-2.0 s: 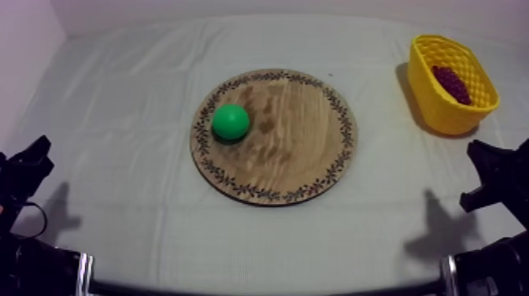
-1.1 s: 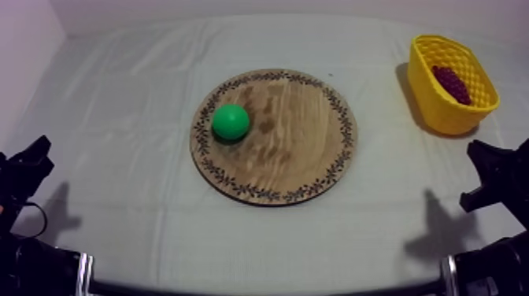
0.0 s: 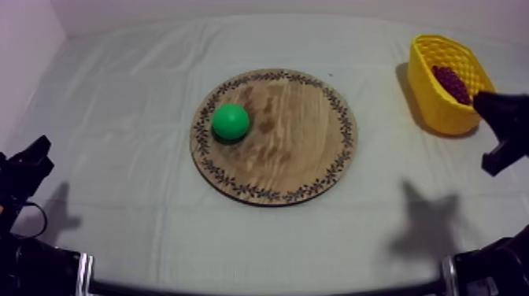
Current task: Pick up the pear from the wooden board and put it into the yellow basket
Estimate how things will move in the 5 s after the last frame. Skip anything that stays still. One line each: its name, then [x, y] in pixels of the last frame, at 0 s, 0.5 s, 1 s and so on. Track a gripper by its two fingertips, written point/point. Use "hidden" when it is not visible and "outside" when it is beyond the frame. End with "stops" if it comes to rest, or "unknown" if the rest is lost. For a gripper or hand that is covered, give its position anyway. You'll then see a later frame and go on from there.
robot's right gripper: [480, 101]/[481, 100] [438, 10]/[438, 9] outside [297, 6]/[298, 5] [254, 23]/[254, 22] [227, 53]/[228, 52] [227, 74]/[228, 73] [234, 83]/[235, 83] [226, 96]/[245, 89] [207, 108]/[263, 88] [211, 118]/[263, 98]

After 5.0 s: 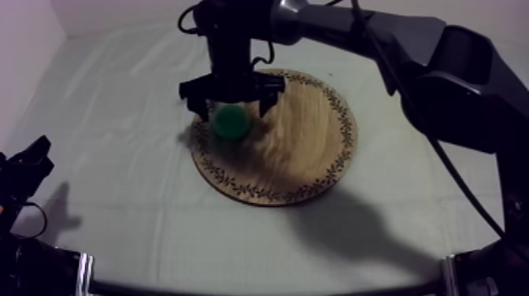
green pear: [231, 122] [231, 122] [234, 121] [264, 64] [354, 2] [440, 0] [473, 43] [469, 67] [457, 87] [447, 103] [447, 103]
robot's right gripper: [211, 118]/[263, 98] [211, 124]/[260, 105] [221, 120]/[255, 106] [249, 66]/[285, 53] [337, 2]/outside outside [460, 38]/[489, 36] [443, 72]/[472, 70] [437, 70]/[474, 67] [465, 49]/[500, 47] [470, 117]/[503, 107]

